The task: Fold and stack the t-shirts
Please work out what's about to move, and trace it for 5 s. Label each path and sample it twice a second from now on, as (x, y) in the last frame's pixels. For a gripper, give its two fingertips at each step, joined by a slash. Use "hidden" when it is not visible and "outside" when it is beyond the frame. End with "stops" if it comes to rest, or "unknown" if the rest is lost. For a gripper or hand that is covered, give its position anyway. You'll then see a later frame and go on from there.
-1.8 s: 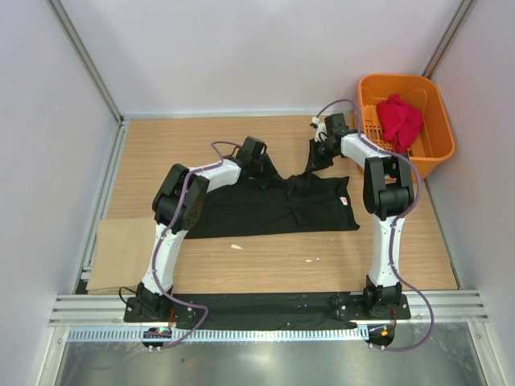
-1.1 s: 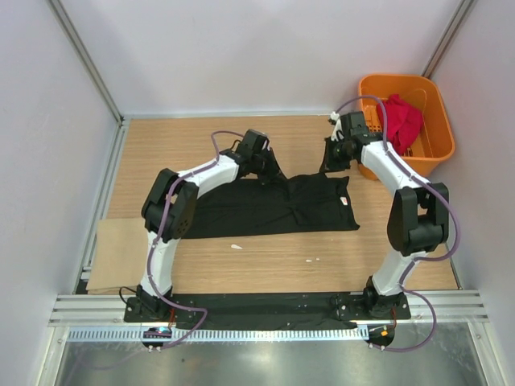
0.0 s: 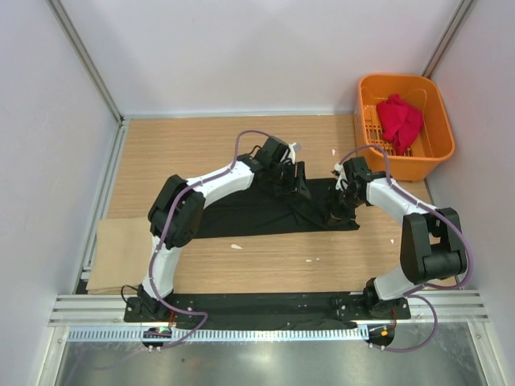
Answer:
robot's left gripper: (300, 199)/(311, 198) (297, 200)/(309, 202) (303, 204)/(306, 204) (295, 208)/(296, 208) (299, 204)/(304, 205) (299, 205)/(304, 206) (292, 214)/(297, 215) (292, 216)/(294, 216) (290, 211)/(290, 211) (293, 191)/(295, 191) (288, 193)/(296, 192)
robot's right gripper: (325, 224)/(326, 224) (325, 226)/(326, 227) (324, 227)/(326, 227) (328, 220)/(328, 220) (322, 227)/(330, 229) (318, 231)/(325, 234) (319, 233)/(321, 234) (319, 232)/(320, 232) (320, 207)/(320, 207) (320, 199)/(320, 199) (322, 191)/(322, 191)

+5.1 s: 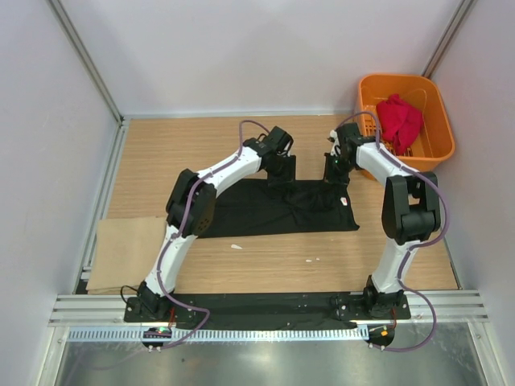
black t-shirt: (264, 207) (264, 207) (264, 207) (264, 207) (262, 207) (262, 207) (260, 205) (247, 190) (255, 183) (273, 195) (294, 202)
robot's left gripper: (285, 190)/(296, 189) (276, 186)/(287, 185) (284, 187)/(294, 186) (288, 199)/(294, 198) (270, 179)/(288, 177) (210, 184)/(237, 178) (198, 190)/(226, 184) (206, 194)/(233, 192) (209, 199)/(235, 200) (246, 235)/(271, 227) (271, 229)/(294, 217)
robot's right gripper: (322, 190)/(322, 190) (324, 181)/(328, 181) (323, 187)/(334, 189) (327, 202)/(333, 203) (322, 185)/(348, 192) (295, 182)/(316, 199) (298, 198)/(316, 215) (286, 158)/(309, 164) (289, 132)/(314, 133) (297, 137)/(323, 138) (286, 155)/(308, 154)

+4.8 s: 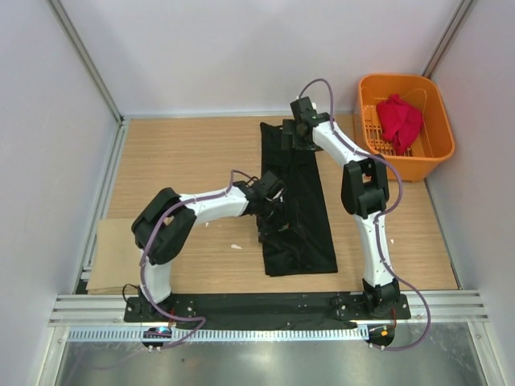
black t-shirt: (295, 203) (293, 200) (292, 197) (291, 196) (291, 195) (291, 195) (291, 194) (287, 184) (284, 175) (283, 169) (283, 167)
robot's left gripper: (280, 245)/(304, 236) (252, 223)/(274, 207) (239, 230)/(259, 217) (258, 254)/(270, 247) (261, 265)/(275, 256) (267, 263)/(275, 258) (272, 261)/(272, 261) (263, 262)/(263, 262) (262, 191)/(262, 191) (260, 174)/(260, 174) (259, 170)/(260, 168)
robot's right gripper: (288, 150)/(312, 150) (278, 153)/(299, 150) (263, 139)/(285, 139) (316, 146)/(336, 154) (332, 236)/(347, 244) (328, 243)/(342, 250) (330, 252)/(337, 256) (324, 247)/(324, 247) (311, 193)/(311, 193) (309, 167)/(309, 167) (310, 167)/(310, 167)

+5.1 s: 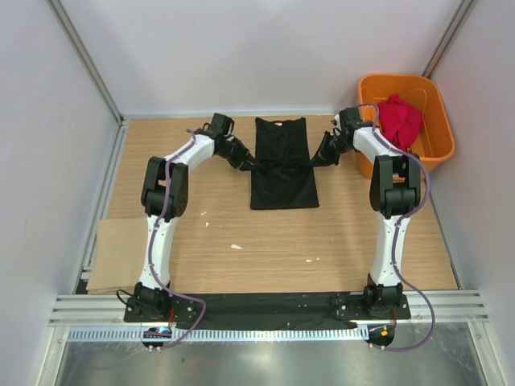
black t-shirt: (283, 166) (284, 166) (284, 166) (283, 165) (281, 169) (276, 175) (274, 179) (274, 179) (274, 179) (273, 178) (267, 188)
robot's left gripper: (258, 169)/(261, 166) (241, 160)/(250, 153) (272, 175)/(276, 172) (264, 178)/(274, 172) (264, 206)/(271, 201) (250, 216)/(263, 208) (239, 231)/(247, 220) (241, 225)/(246, 215) (240, 222)/(243, 214) (238, 221)/(240, 215) (235, 225)/(235, 225)
robot's right gripper: (310, 165)/(310, 166) (318, 162)/(326, 166) (299, 172)/(300, 173) (311, 164)/(317, 167) (306, 198)/(308, 200) (311, 202)/(323, 208) (305, 223)/(312, 232) (305, 218)/(309, 225) (301, 217)/(305, 224) (300, 218)/(303, 223) (301, 225)/(301, 225)

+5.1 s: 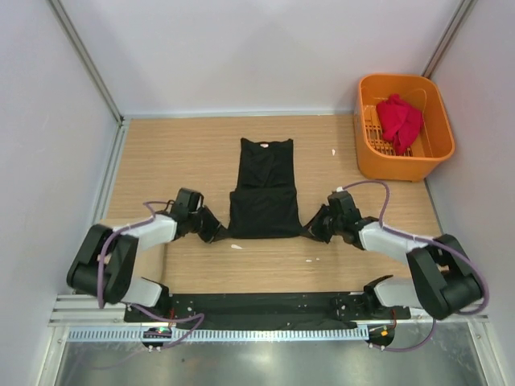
black t-shirt: (265, 191) (268, 219) (267, 210) (268, 196) (271, 187) (273, 182) (273, 182) (273, 182) (272, 182) (279, 194) (291, 211)
robot's left gripper: (231, 234)/(231, 234) (228, 259)/(228, 259) (236, 221)/(236, 221) (246, 163)/(246, 163) (249, 155)/(249, 155) (248, 150)/(256, 140) (234, 144)/(245, 136) (236, 173)/(245, 167) (223, 175)/(235, 170) (205, 181)/(220, 173) (238, 201)/(256, 195)
robot's right gripper: (300, 233)/(300, 233) (304, 267)/(304, 267) (306, 241)/(306, 241) (304, 190)/(304, 190) (305, 174)/(305, 174) (311, 158)/(320, 164) (297, 158)/(311, 163) (285, 165)/(298, 167) (264, 187)/(274, 185) (267, 206)/(274, 204) (295, 198)/(314, 194)

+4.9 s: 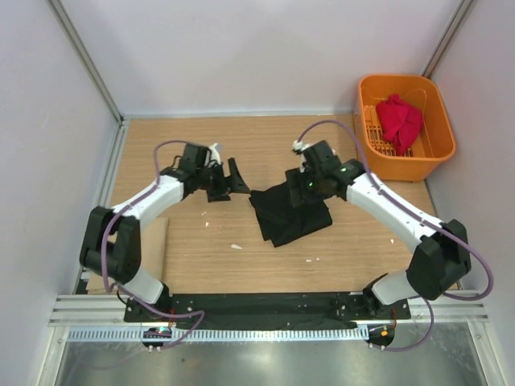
black t-shirt: (291, 211) (291, 211) (291, 211) (292, 212) (284, 215) (245, 223) (218, 226) (211, 227) (211, 227) (218, 224) (251, 213)
robot's left gripper: (231, 198)/(249, 191) (244, 201)/(262, 198) (253, 192)/(267, 190) (259, 196)/(269, 195) (259, 203)/(259, 203) (220, 211)/(220, 211) (187, 211)/(187, 211) (190, 218)/(190, 218) (169, 223)/(181, 216) (168, 213)/(184, 205) (178, 215)/(194, 207)
robot's right gripper: (291, 203)/(310, 199) (300, 203)/(318, 202) (302, 204)/(319, 204) (303, 205)/(319, 205) (303, 205)/(319, 205) (300, 205)/(316, 205) (293, 213)/(308, 212) (273, 222)/(282, 221) (223, 221)/(223, 221) (242, 218)/(242, 218) (259, 207)/(271, 204)

